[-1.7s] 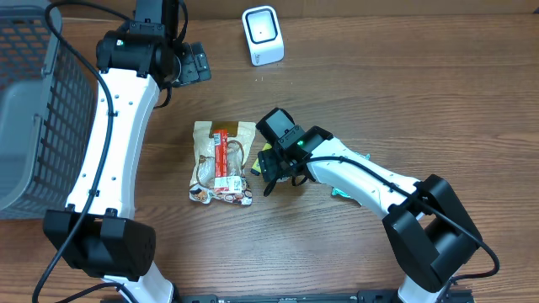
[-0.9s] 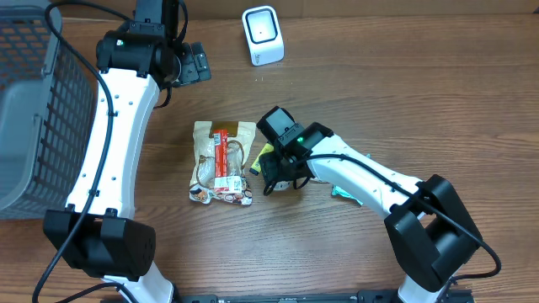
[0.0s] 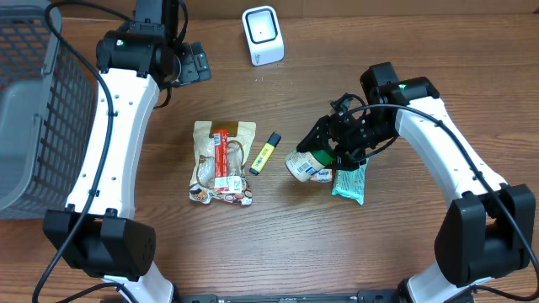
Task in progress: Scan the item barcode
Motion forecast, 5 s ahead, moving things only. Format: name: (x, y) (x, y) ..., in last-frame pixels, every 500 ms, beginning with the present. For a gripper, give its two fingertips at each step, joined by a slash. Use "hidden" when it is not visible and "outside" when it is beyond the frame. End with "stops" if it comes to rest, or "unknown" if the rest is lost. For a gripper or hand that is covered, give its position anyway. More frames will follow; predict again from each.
white jar with green lid: (308, 162) (303, 169) (302, 169) (302, 168) (300, 124) (298, 79) (296, 43) hidden hidden hidden (264, 3)
robot's right gripper: (300, 151)/(317, 165) (296, 156)/(311, 173) (296, 155)/(310, 173) (296, 154)/(310, 171) (310, 125)/(330, 130) (317, 66)/(342, 70) (276, 29)/(301, 24) outside (266, 1)/outside (262, 6)/(285, 1) (259, 6)/outside

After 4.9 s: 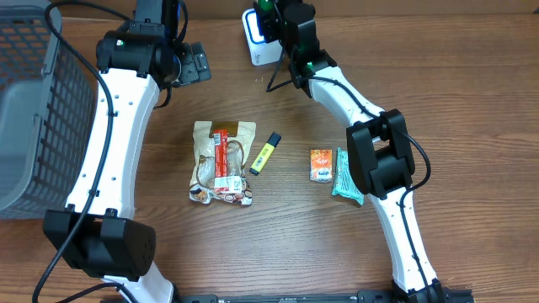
white jar with green lid: (264, 3) (260, 2) (275, 4) (361, 32) (417, 117) (425, 139) stops
robot's right gripper: (259, 5)/outside (255, 12)/outside (261, 5)/outside (366, 38)/(395, 40) (410, 111)/(436, 119) (410, 129)/(447, 144) (410, 87)/(448, 104) (400, 86)/(437, 102) stops

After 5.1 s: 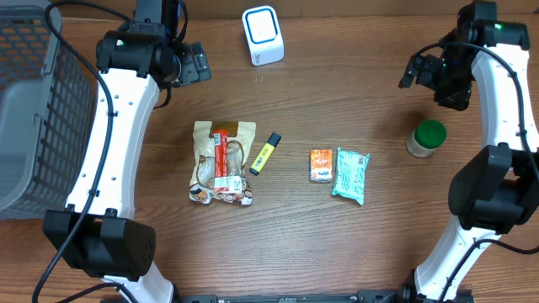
robot's right gripper: (400, 86)/(437, 102) (400, 86)/(437, 102) (400, 86)/(437, 102) (400, 86)/(437, 102) (395, 82)/(429, 100) (387, 118)/(387, 119) (325, 157)/(336, 158) (325, 168)/(337, 169) (321, 166)/(329, 167) (319, 162)/(329, 163) (318, 157)/(328, 159)

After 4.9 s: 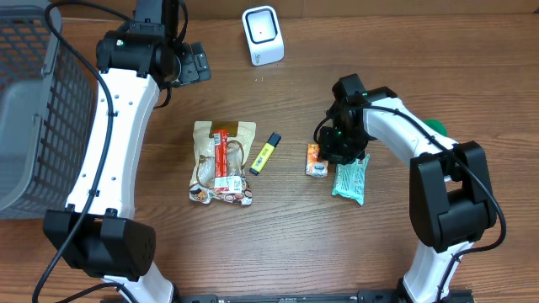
small orange packet: (317, 160) (317, 161) (307, 159) (295, 146) (291, 138) (291, 139) (300, 141) (312, 122) (297, 65) (281, 8) hidden
robot's right gripper: (319, 159)/(329, 161) (320, 160)/(322, 161) (315, 164)/(315, 164) (296, 143)/(296, 143) (297, 141)/(297, 141) (297, 141)/(297, 141) (301, 153)/(301, 153) (329, 126)/(329, 126) (316, 12)/(316, 12) (292, 15)/(293, 15) (287, 18)/(287, 18)

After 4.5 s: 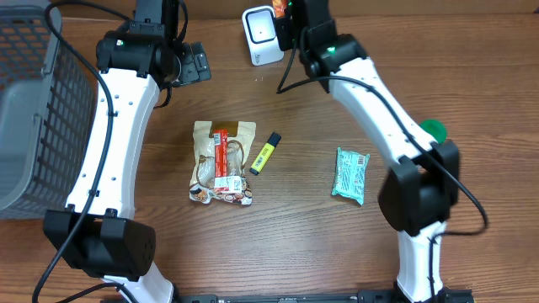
small orange packet: (280, 4) hidden hidden (260, 22) (259, 23) (266, 21) (270, 21) (275, 21) (276, 18) (271, 20) hidden
robot's right gripper: (292, 16)/(292, 16) (287, 17)/(287, 17) (280, 7)/(280, 7) (266, 25)/(266, 25) (267, 23)/(267, 23) (275, 25)/(276, 25) (277, 25)/(277, 25) (281, 26)/(281, 26) (276, 25)/(276, 25) (282, 14)/(282, 14) (354, 59)/(354, 59)

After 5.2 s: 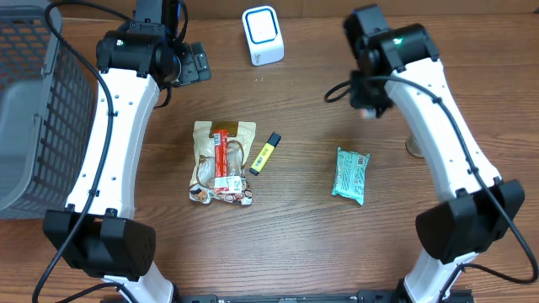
white jar with green lid: (426, 138) (426, 138) (432, 138) (438, 138) stops
small orange packet: (368, 108) (394, 145) (407, 146) stops
robot's right gripper: (378, 104)/(378, 104) (400, 141)/(400, 141) (409, 142)/(416, 143) (385, 143)/(410, 145) (331, 147)/(362, 152) (310, 140)/(346, 145) (305, 126)/(341, 131) stops

